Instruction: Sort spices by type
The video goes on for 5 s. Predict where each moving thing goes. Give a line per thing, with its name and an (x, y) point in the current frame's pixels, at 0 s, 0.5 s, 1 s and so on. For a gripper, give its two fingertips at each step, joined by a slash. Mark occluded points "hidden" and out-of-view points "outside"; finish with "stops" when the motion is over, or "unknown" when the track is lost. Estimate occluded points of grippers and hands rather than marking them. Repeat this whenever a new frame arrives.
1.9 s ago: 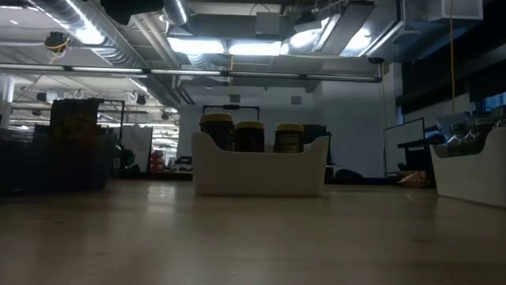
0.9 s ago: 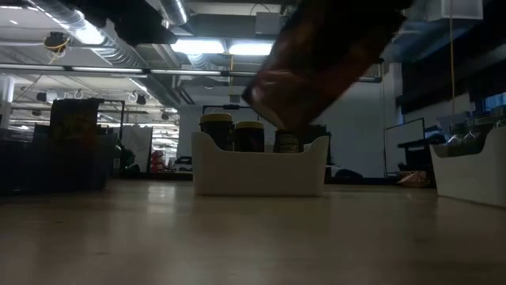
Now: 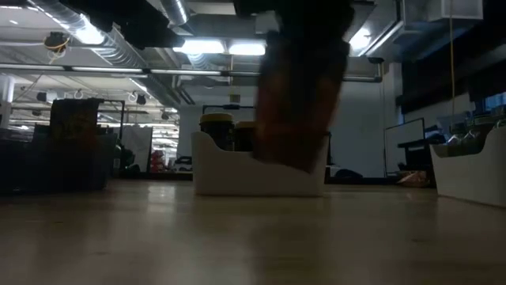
orange taco mix pouch: (299, 104) (306, 132) (292, 138) (292, 138) (292, 138) (292, 138) (292, 138) (292, 138) (289, 138) (269, 136) (241, 132)
robot's left gripper: (183, 43)/(168, 27) (182, 45)/(167, 29) (182, 45)/(167, 29) (182, 45)/(167, 29) (191, 50)/(174, 26) (246, 51)/(230, 23) (289, 90)/(292, 73) (297, 133)/(302, 122) (300, 131)/(300, 130) (267, 77)/(267, 77) (251, 66)/(251, 66)
robot's right gripper: (300, 104)/(300, 104) (309, 136)/(308, 137) (302, 133)/(300, 137) (316, 27)/(312, 39) outside outside (433, 46)/(433, 45) (410, 78)/(413, 75) (392, 83)/(396, 79) (397, 89)/(400, 85) (396, 89)/(400, 85)

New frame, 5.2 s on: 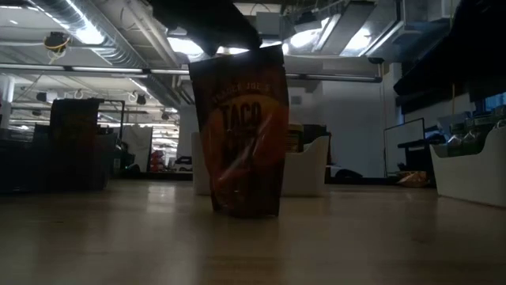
orange taco mix pouch: (241, 132) (245, 136) (246, 148) (245, 142) (243, 136) (234, 122) (211, 93) (188, 65) (143, 46) (88, 67) (70, 113)
robot's left gripper: (256, 45)/(255, 42) (258, 84)/(242, 66) (260, 106)/(244, 93) (252, 57)/(235, 33) (248, 98)/(234, 85) (254, 151)/(241, 152) (252, 170)/(246, 171) (227, 146)/(225, 146) (137, 68)/(135, 68) (84, 90)/(82, 89) (68, 127)/(65, 127)
robot's right gripper: (396, 89)/(400, 85) (396, 92)/(399, 88) (396, 92)/(399, 88) (395, 92)/(398, 88) (393, 89)/(396, 85) (392, 89)/(395, 85) (392, 89)/(395, 85) (391, 88)/(394, 84) (391, 87)/(394, 84) (388, 85)/(392, 81) (379, 88)/(384, 85)

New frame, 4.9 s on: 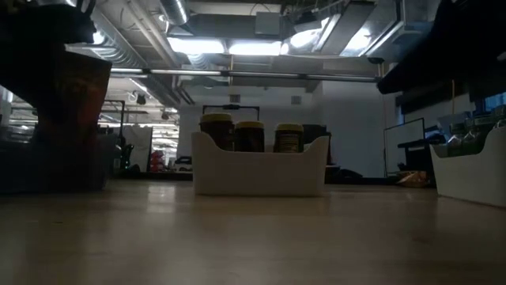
orange taco mix pouch: (71, 115) (67, 107) (62, 124) (57, 135) (54, 140) stops
dark pouch with yellow print: (74, 141) (74, 141) (77, 141) (86, 142) stops
robot's left gripper: (69, 125)/(66, 125) (68, 110)/(66, 110) (59, 131)/(58, 130) (53, 160)/(52, 161) (52, 161)/(49, 161) (60, 123)/(51, 119) (94, 53)/(89, 42) (114, 75)/(118, 74) (107, 94)/(106, 98) (100, 112)/(93, 116) (102, 122)/(93, 125)
robot's right gripper: (379, 87)/(384, 84) (380, 89)/(385, 85) (380, 89)/(385, 85) (379, 88)/(383, 84) (377, 87)/(381, 84) (376, 87)/(381, 84) (375, 88)/(379, 85) (363, 92)/(369, 88) stops

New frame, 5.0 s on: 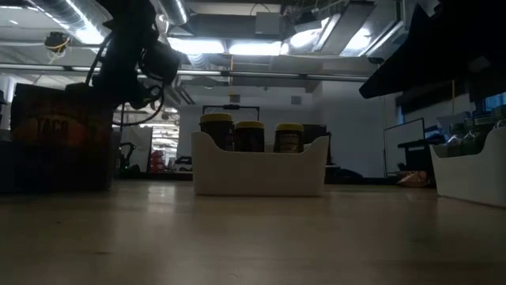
robot's left gripper: (102, 122)/(93, 125) (89, 131)/(81, 134) (87, 135)/(84, 136) (94, 138)/(94, 138) (87, 129)/(87, 129) (90, 101)/(90, 101) (107, 78)/(107, 78) (135, 74)/(135, 74) (175, 88)/(177, 91) (173, 126)/(176, 130) (167, 156)/(172, 160)

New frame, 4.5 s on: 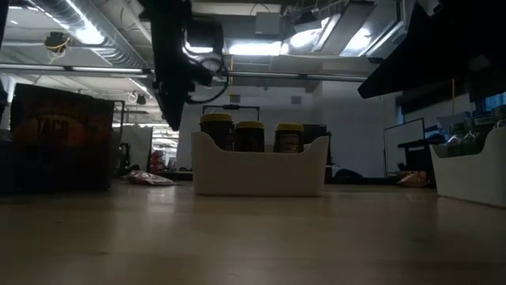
shiny seasoning packet: (149, 178) (149, 178) (149, 178) (150, 177) (151, 176) (151, 172) (150, 142) (145, 87) (93, 53) (64, 62) (35, 70)
robot's left gripper: (173, 126)/(176, 130) (167, 156)/(172, 160) (164, 175)/(170, 179) (159, 187)/(165, 191) (160, 192)/(160, 192) (158, 181)/(158, 181) (166, 140)/(166, 140) (159, 78)/(159, 78) (110, 37)/(110, 37) (51, 12)/(51, 12) (21, 29)/(21, 29)

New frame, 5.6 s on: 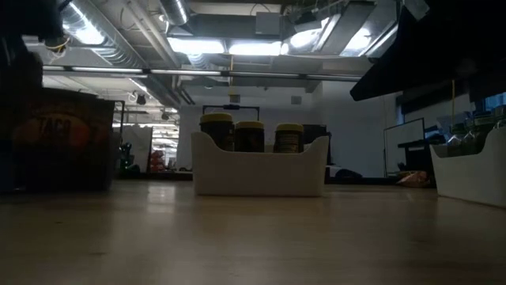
shiny seasoning packet: (14, 95) (13, 115) (16, 123) stops
robot's left gripper: (6, 69)/(6, 69) (2, 93)/(2, 93) (5, 93)/outside (55, 21)/outside outside outside (153, 15)/(166, 20) (143, 66)/(153, 74) (118, 109)/(124, 118) (117, 117)/(126, 126) (112, 130)/(118, 141)
robot's right gripper: (353, 94)/(360, 91) (353, 94)/(360, 91) (353, 94)/(359, 91) (352, 94)/(359, 91) (349, 93)/(356, 90) (342, 101)/(350, 97) (326, 74)/(333, 67) (317, 83)/(324, 75) (316, 102)/(324, 95) (314, 99)/(322, 92) (312, 98)/(321, 90)

